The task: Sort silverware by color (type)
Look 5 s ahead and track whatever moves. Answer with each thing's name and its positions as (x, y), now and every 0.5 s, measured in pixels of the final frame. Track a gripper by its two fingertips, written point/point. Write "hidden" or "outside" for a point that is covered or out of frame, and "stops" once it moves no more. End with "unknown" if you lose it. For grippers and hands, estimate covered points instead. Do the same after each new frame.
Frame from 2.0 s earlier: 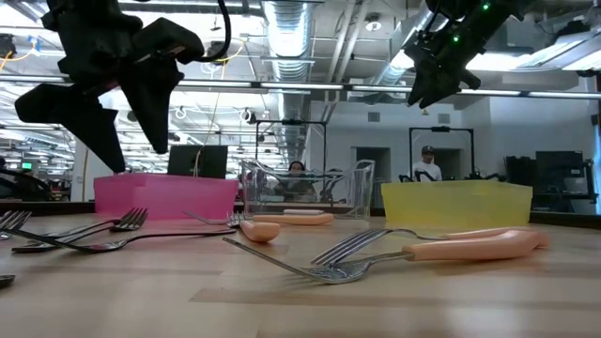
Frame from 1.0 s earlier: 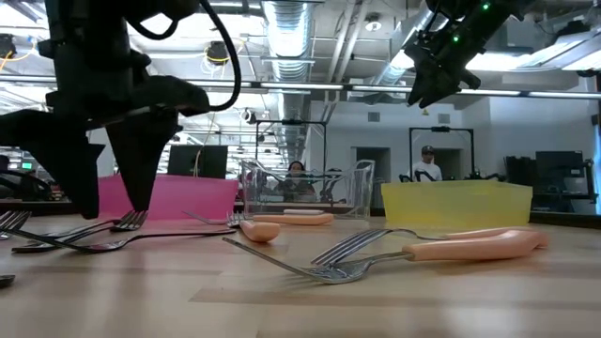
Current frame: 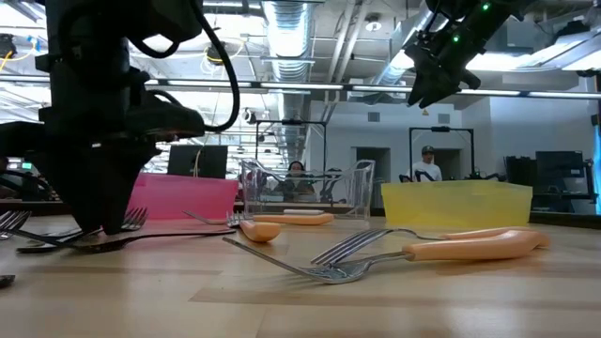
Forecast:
all-metal silver fork: (85, 234) (130, 222) (186, 110) (221, 16) (193, 2) (194, 3) (207, 23) (212, 31) (216, 35) (219, 39) (229, 53)
robot's left gripper: (94, 236)/(109, 236) (125, 223)/(125, 223) (205, 103)/(205, 103) (233, 6)/(233, 6) outside outside (217, 21)/(217, 21) (223, 24)/(223, 24) (232, 24)/(232, 24) (235, 30)/(235, 30) (219, 37)/(222, 31)
robot's right gripper: (409, 104)/(420, 107) (407, 103)/(418, 107) (387, 85)/(396, 94) (341, 1)/(343, 19) outside outside outside/(246, 2) outside/(247, 10) (237, 1)/(251, 25) (244, 17)/(247, 22) (249, 31)/(249, 31)

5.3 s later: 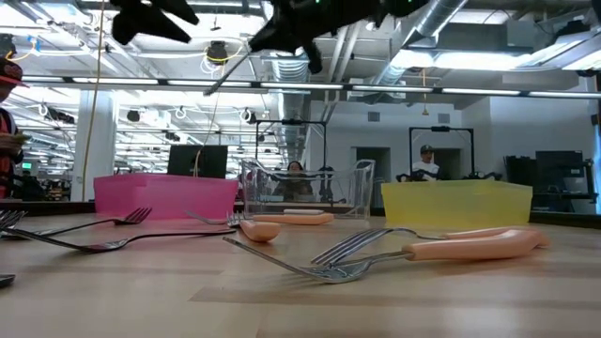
all-metal silver fork: (237, 66) (202, 100) (181, 129) (180, 147) (179, 166) (182, 166) (179, 176) hidden hidden hidden hidden
robot's left gripper: (188, 38)/(195, 23) (165, 18)/outside (158, 20)/(164, 3) (155, 26)/(161, 9) (155, 26)/(161, 9) (154, 28)/(160, 12) stops
robot's right gripper: (250, 50)/(250, 50) (219, 81)/(220, 81) (187, 110)/(187, 110) (191, 124)/(191, 125) (195, 137)/(196, 137) (197, 135)/(198, 135) (192, 149)/(193, 149) (186, 141)/(190, 144) (177, 134)/(194, 145) (171, 117)/(187, 129) (170, 89)/(184, 102)

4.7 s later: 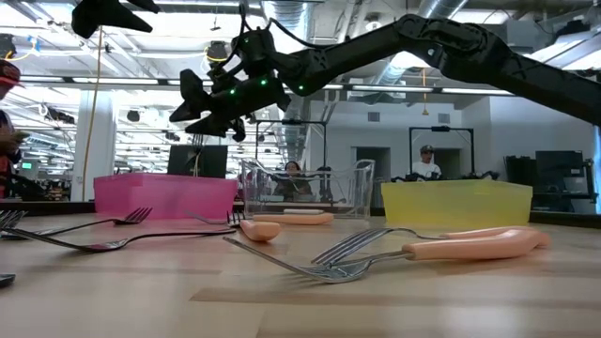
robot's left gripper: (153, 30)/(159, 15) (152, 31)/(158, 16) (151, 32)/(157, 15) (153, 30)/(159, 12) (163, 20)/outside (167, 21)/outside outside outside (66, 49)/(56, 20) outside outside
robot's right gripper: (171, 116)/(187, 128) (171, 82)/(185, 95) (237, 12)/(251, 21) outside outside outside outside outside outside outside outside

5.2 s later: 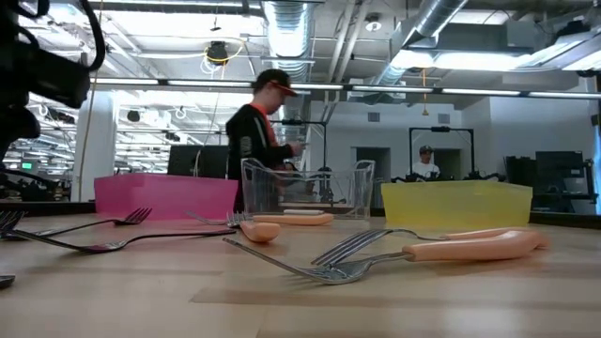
robot's left gripper: outside (10, 192)/outside outside (0, 215)/outside outside outside outside outside outside (18, 190)/(17, 162) outside

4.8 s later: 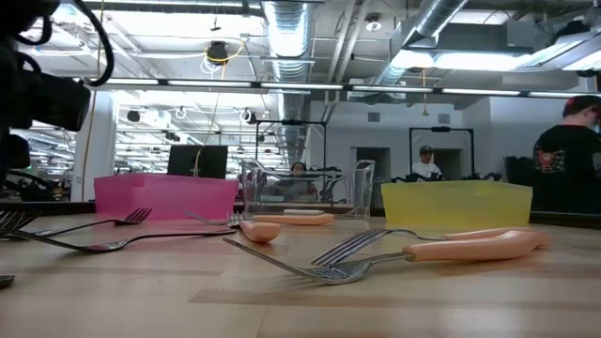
white-handled fork: hidden hidden hidden hidden (6, 192) (34, 174) (131, 111) (183, 77) (235, 43) (256, 54) (271, 65)
dark metal utensil: (5, 281) (6, 281) (10, 284) (23, 285) stops
robot's left gripper: outside outside outside outside (23, 177)/(23, 177) (72, 153)/(72, 153) (145, 92)/(145, 92) (198, 35)/(198, 35) (225, 28)/(225, 28) (251, 38)/(251, 38) (254, 42)/(254, 42)
robot's right gripper: outside outside outside outside outside outside outside (438, 8)/(440, 29) (336, 14)/(340, 39) (291, 49)/(298, 80) (259, 48)/(266, 87)

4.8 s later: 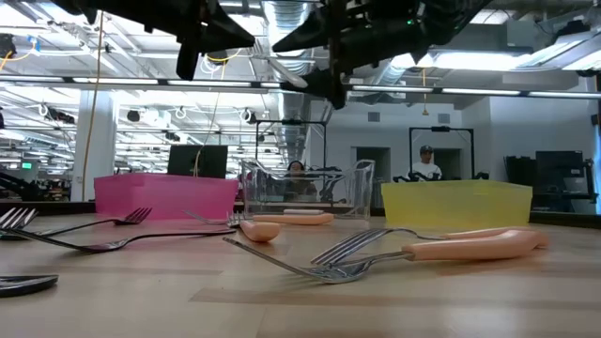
white-handled fork: (269, 61) (272, 70) (276, 80) (288, 92) (302, 111) (316, 136) (324, 173) (328, 200) (327, 209) stops
robot's left gripper: (254, 41)/(254, 41) (254, 43)/(254, 43) (254, 43)/(254, 43) (247, 52)/(254, 35) (225, 62)/(236, 41) (216, 80)/(229, 63) (210, 91)/(224, 75) (207, 93)/(221, 78) (214, 96)/(221, 77) (222, 47)/(224, 21) outside
robot's right gripper: (270, 50)/(278, 87) (253, 58)/(260, 89) (260, 80)/(261, 85) (272, 98)/(273, 102) (290, 119)/(292, 122) (303, 138)/(305, 139) (314, 187)/(316, 187) (322, 204)/(326, 204) (309, 147)/(316, 150) (348, 31)/(353, 38) outside

